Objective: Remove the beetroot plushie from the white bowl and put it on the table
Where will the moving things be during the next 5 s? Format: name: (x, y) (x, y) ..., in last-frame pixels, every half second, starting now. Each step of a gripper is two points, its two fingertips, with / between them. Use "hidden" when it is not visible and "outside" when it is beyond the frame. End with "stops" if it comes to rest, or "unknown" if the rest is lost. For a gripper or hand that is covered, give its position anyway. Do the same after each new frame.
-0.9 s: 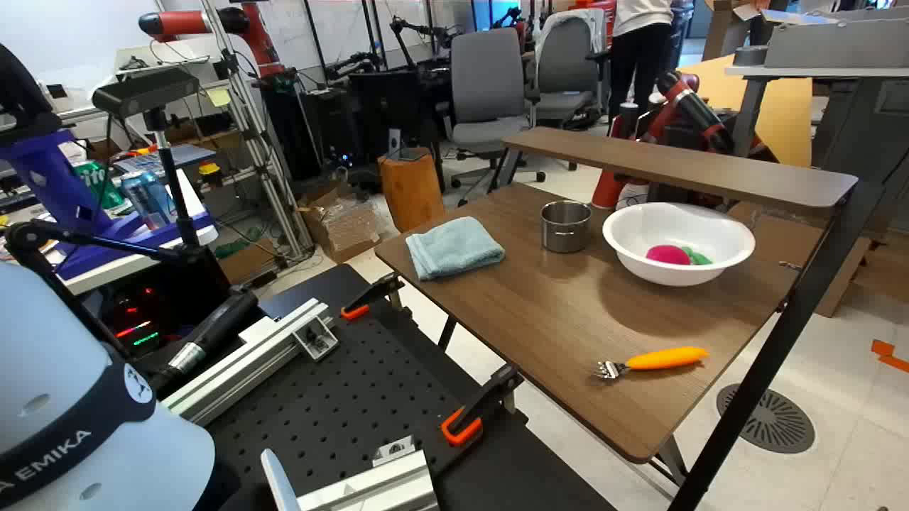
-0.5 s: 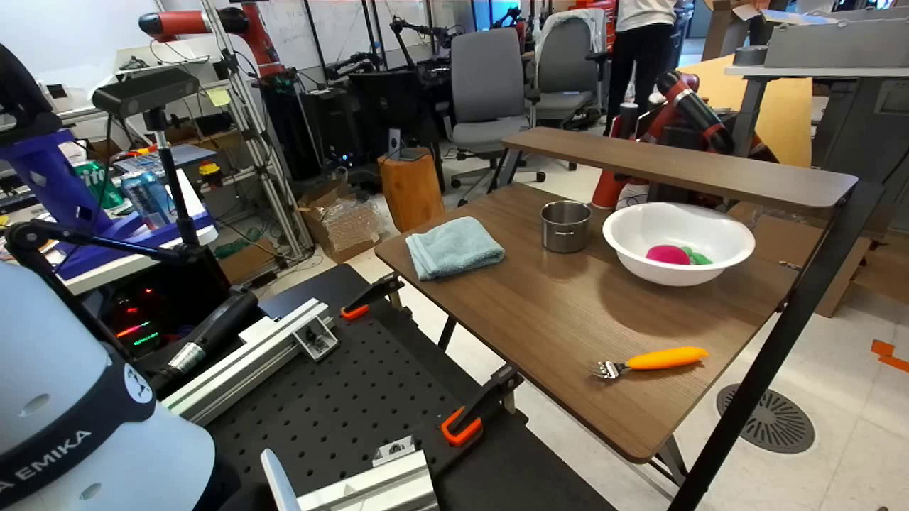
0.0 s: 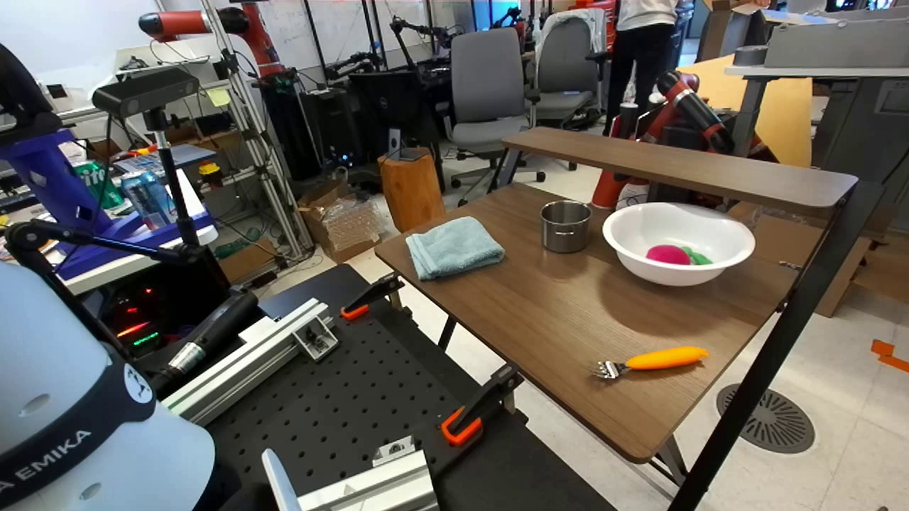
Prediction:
pink beetroot plushie with green leaves: (676, 257) (676, 257) (676, 257) (676, 257) (676, 257) (676, 257) (678, 256) (682, 255) (687, 253) (695, 232) (689, 200)
gripper: outside outside (629, 79)/(573, 64) (671, 149)/(620, 125) (684, 192)/(639, 165) (677, 228)/(639, 199) (674, 251)/(640, 222) (675, 265)/(647, 241) (672, 269)/(663, 262) (687, 232)/(684, 230) (683, 200)/(681, 199)

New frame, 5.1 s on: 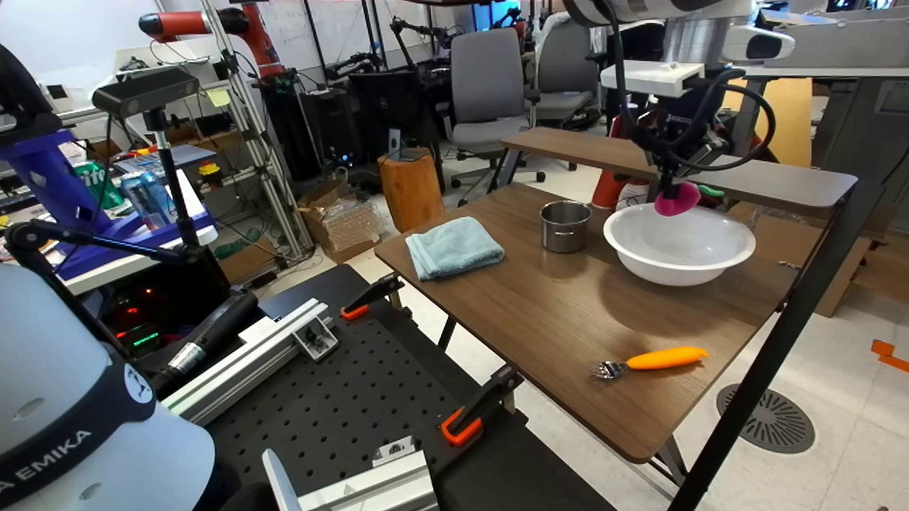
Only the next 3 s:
pink beetroot plushie with green leaves: (680, 197) (620, 214) (547, 271) (516, 288) (512, 293) (519, 303) (524, 306)
gripper: (671, 199)/(668, 198) (611, 215)/(608, 214) (538, 272)/(535, 272) (503, 293)/(500, 293) (505, 294)/(502, 294) (512, 305)/(506, 304) (532, 309)/(498, 302)

